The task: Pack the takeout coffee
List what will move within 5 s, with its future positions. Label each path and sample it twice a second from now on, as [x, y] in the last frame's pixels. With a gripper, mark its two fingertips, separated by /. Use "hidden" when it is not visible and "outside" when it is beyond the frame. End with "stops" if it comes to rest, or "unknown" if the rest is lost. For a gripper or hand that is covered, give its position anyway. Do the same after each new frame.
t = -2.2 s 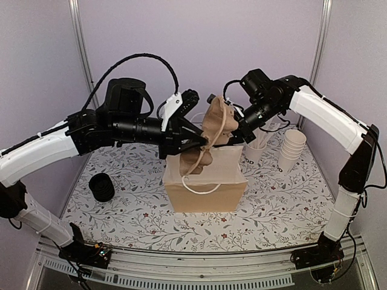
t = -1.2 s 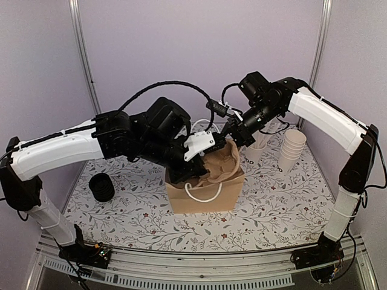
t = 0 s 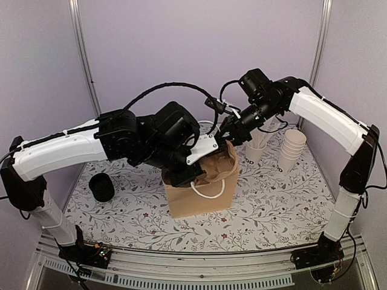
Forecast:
brown pulp cup carrier: [204, 167] [202, 169] [199, 172] [197, 171] [193, 167] [190, 163] [187, 159] [182, 159] [179, 158] stops
brown paper bag with white handles: [201, 182] [198, 180] [195, 179] [193, 178] [191, 175] [190, 172] [189, 171] [184, 171] [180, 172] stops
robot's left gripper: [198, 168]/[200, 173] [195, 169]/[197, 175] [193, 171]/[196, 176] [192, 171]/[194, 176] [187, 166]/[188, 170] [183, 162]/[185, 165] [181, 150]/[183, 153] [178, 157]/[180, 160] [176, 161]/[178, 164] stops
robot's right gripper: [213, 147]/[214, 143] [224, 151]/[226, 140] [224, 152]/[227, 139] [214, 155]/[217, 145] [218, 152]/[223, 140] [222, 153]/[226, 140] [223, 154]/[227, 141] [223, 154]/[227, 141] [229, 144]/[232, 130] [220, 144]/[223, 134] [212, 151]/[215, 142]

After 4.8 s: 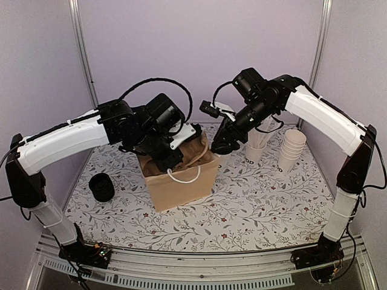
brown pulp cup carrier: [178, 157] [177, 158] [175, 158] [173, 159] [171, 165] [171, 173] hidden hidden hidden hidden hidden
brown paper bag with white handles: [178, 172] [178, 171] [176, 170] [174, 171] [173, 174] [172, 176] [174, 176] [177, 177] [179, 179] [178, 181] [175, 180]
robot's left gripper: [177, 160]/[178, 162] [176, 160]/[178, 162] [174, 162]/[176, 164] [172, 161]/[173, 163] [170, 167]/[171, 169] [170, 178]/[170, 179] [172, 186]/[173, 187] [176, 194]/[177, 195] [179, 195]/[181, 198] [184, 163]/[195, 176] [176, 138]/[188, 151]
robot's right gripper: [212, 151]/[216, 141] [207, 158]/[209, 149] [205, 159]/[209, 149] [206, 153]/[211, 142] [214, 145]/[220, 135] [215, 147]/[222, 136] [222, 142]/[228, 130] [229, 139]/[236, 128] [228, 140]/[235, 129] [229, 142]/[235, 130] [229, 145]/[235, 133]

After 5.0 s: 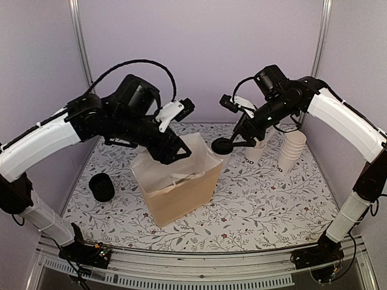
brown paper bag with white handles: [177, 180] [151, 171] [132, 164] [132, 163] [131, 161] [132, 162] [132, 162] [132, 162] [133, 162] [146, 166] [170, 179]
robot's left gripper: [177, 141]/[190, 154] [145, 130]/[158, 144] [151, 122]/[164, 136] [94, 105]/[116, 112] [105, 124]/[121, 131] [87, 110]/[107, 116] [90, 138]/[109, 135] [87, 139]/[100, 133] [93, 141]/[98, 138] [107, 142]/[107, 142] [134, 149]/[134, 149]
robot's right gripper: [229, 145]/[235, 133] [234, 147]/[235, 133] [236, 153]/[234, 139] [236, 155]/[235, 141] [236, 159]/[238, 145] [231, 151]/[235, 136] [189, 139]/[192, 121] [180, 160]/[183, 143] [188, 166]/[191, 150] [195, 167]/[198, 149] [210, 150]/[214, 131]

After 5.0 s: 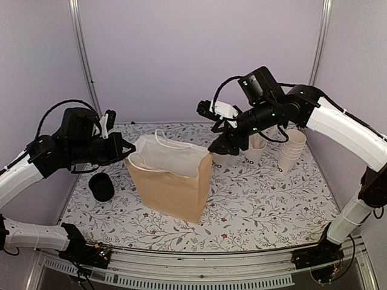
brown pulp cup carrier: hidden hidden hidden hidden hidden hidden hidden [164, 164] [182, 190] [195, 207] hidden
brown paper bag with white handles: [170, 179] [174, 182] [174, 182] [174, 182] [174, 183] [176, 180] [173, 165] [167, 155] [184, 183] [195, 214] [194, 215]
robot's left gripper: [134, 149]/[134, 149] [131, 136]/[145, 135] [149, 135]/[159, 152] [167, 137]/[172, 151] [175, 143]/[177, 151] [174, 143]/[174, 145] [166, 136]/[166, 136] [151, 130]/[151, 130] [169, 147]/[169, 147] [192, 194]/[192, 194] [193, 214]/[193, 214]
robot's right gripper: [210, 150]/[214, 131] [212, 149]/[215, 130] [266, 151]/[270, 134] [280, 167]/[286, 153] [275, 165]/[280, 153] [275, 165]/[279, 152] [275, 164]/[279, 152] [274, 164]/[278, 152] [273, 165]/[277, 153] [272, 167]/[276, 156] [270, 169]/[274, 158]

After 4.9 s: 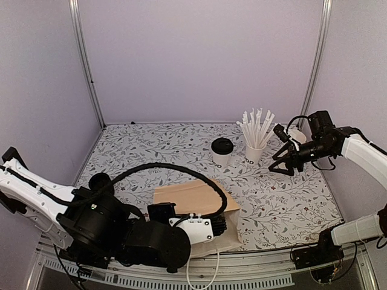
brown paper bag with white handles: [197, 217] [182, 202] [183, 201] [184, 201] [171, 192] [158, 184] [150, 179] [146, 179] stops
robot's left gripper: [193, 216]/[193, 216] [155, 140]/[167, 157] [136, 119]/[155, 139] [146, 142]/[158, 156] [159, 157]/[164, 165] [152, 159]/[152, 159] [125, 153]/[134, 161] [117, 146]/[129, 154] [119, 148]/[130, 156] [122, 148]/[133, 156] [123, 149]/[134, 157]
robot's right gripper: [270, 169]/[274, 158] [268, 160]/[270, 149] [258, 155]/[259, 144] [245, 158]/[247, 143] [245, 157]/[247, 143] [227, 140]/[232, 128] [217, 141]/[225, 131] [216, 147]/[225, 137] [216, 149]/[226, 139] [215, 149]/[221, 141] [210, 153]/[219, 142]

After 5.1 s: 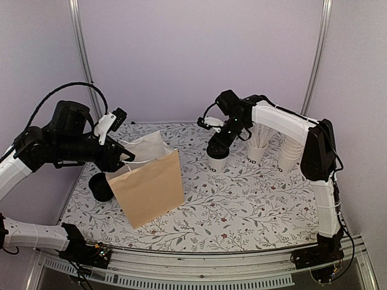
white coffee cup with black lid: [218, 159] [218, 159] [217, 161] [222, 171] [238, 191] [246, 198] stops
robot's left gripper: [123, 149]/[134, 157] [123, 149]/[133, 157] [123, 151]/[133, 159] [123, 151]/[133, 159] [119, 146]/[133, 156] [130, 151]/[138, 158] [135, 147]/[144, 154] [131, 145]/[141, 153] [129, 148]/[138, 156] stops
robot's right gripper: [211, 153]/[219, 142] [211, 154]/[221, 140] [211, 155]/[221, 143] [211, 163]/[219, 151] [233, 186]/[237, 172] [245, 197]/[247, 179] [251, 198]/[253, 177] [249, 195]/[251, 174] stops

